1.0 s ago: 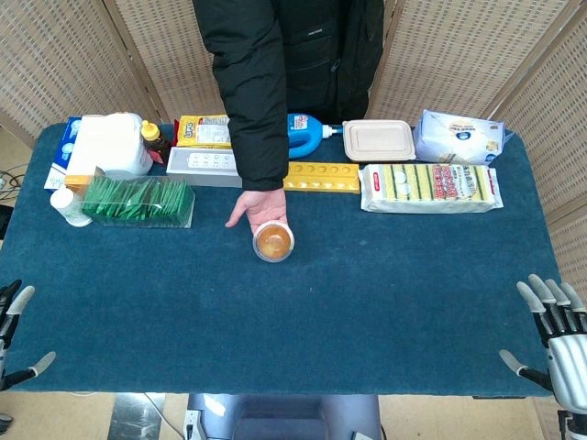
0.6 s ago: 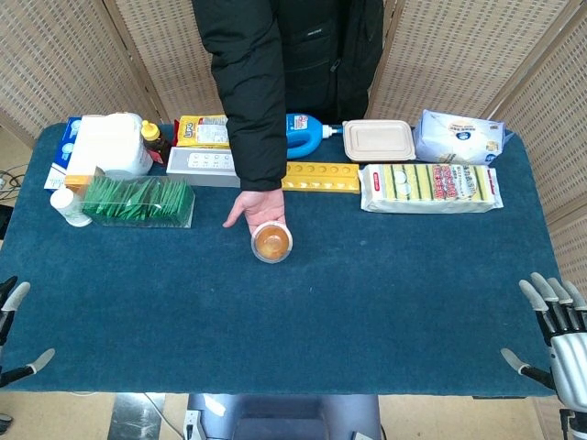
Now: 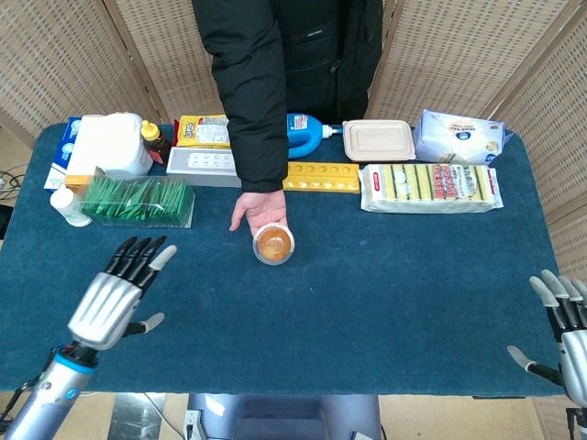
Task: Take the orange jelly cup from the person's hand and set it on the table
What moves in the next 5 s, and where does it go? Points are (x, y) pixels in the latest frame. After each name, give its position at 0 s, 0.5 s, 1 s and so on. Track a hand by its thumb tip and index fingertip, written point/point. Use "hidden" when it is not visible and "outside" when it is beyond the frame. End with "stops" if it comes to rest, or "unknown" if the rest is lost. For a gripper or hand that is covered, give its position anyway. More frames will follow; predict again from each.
orange jelly cup: (273, 244) (274, 245) (273, 244) (271, 244) (267, 252) (252, 260) (219, 253) (214, 239) (220, 238) stops
left robot hand: (163, 315)/(175, 247) (264, 290)/(290, 226) (280, 276)/(302, 214) (276, 266)/(289, 221) (273, 271)/(281, 230) (258, 279)/(265, 238) (225, 271)/(228, 229) (220, 255)/(220, 216) (225, 259)/(224, 203) (187, 279)/(192, 210) (99, 309)/(88, 237)
right robot hand: (509, 347)/(531, 278) (514, 342)/(537, 271) (514, 339)/(538, 269) (517, 337)/(544, 267) (516, 338)/(542, 267) (511, 340)/(534, 269) (503, 341)/(523, 271) (500, 340)/(518, 270) (501, 340)/(520, 271) (499, 343)/(517, 273) (497, 346)/(515, 278)
person's hand: (231, 229)/(260, 253) (230, 229)/(260, 254) (226, 227)/(259, 253) (220, 225)/(256, 252) (219, 228)/(256, 254) (221, 228)/(261, 255) (217, 220)/(259, 250) (216, 214)/(258, 244) (217, 213)/(260, 243) (222, 212)/(262, 242) (224, 214)/(262, 241)

